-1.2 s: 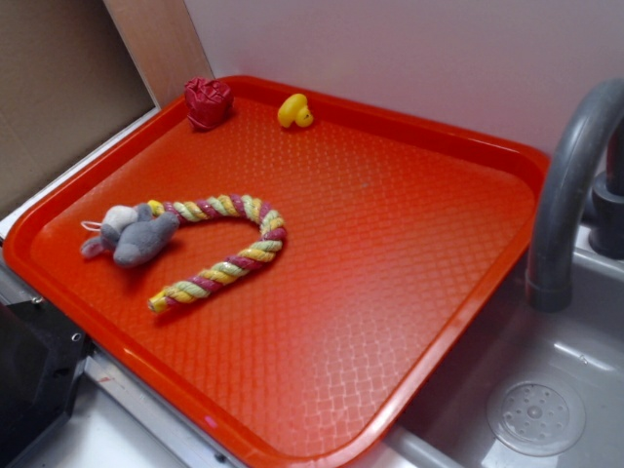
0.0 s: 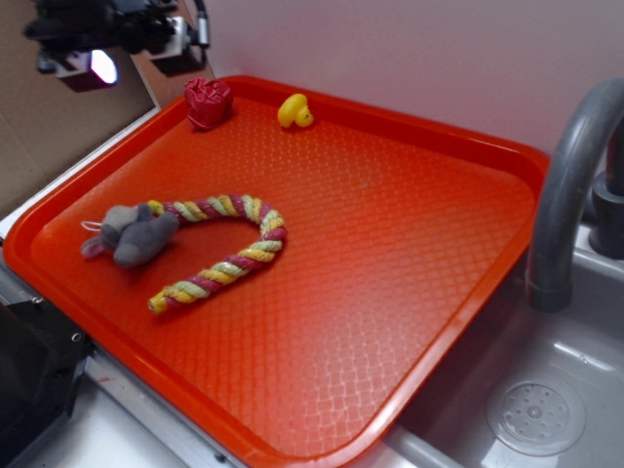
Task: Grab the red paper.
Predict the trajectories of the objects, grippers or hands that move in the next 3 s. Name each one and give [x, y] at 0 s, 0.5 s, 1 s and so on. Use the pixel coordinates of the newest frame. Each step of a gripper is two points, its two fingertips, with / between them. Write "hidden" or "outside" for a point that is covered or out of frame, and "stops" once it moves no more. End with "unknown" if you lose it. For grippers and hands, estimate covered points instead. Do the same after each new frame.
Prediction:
crumpled red paper: [209, 103] [209, 103] [207, 103] [205, 103] [197, 89] [177, 54] [166, 32]
robot's right gripper: [114, 74]/[184, 62] [169, 66]/[231, 53] [186, 78]/[244, 67] [190, 100]/[248, 92] [196, 102]/[247, 96] [189, 76]/[237, 77] [145, 11]/[195, 15]

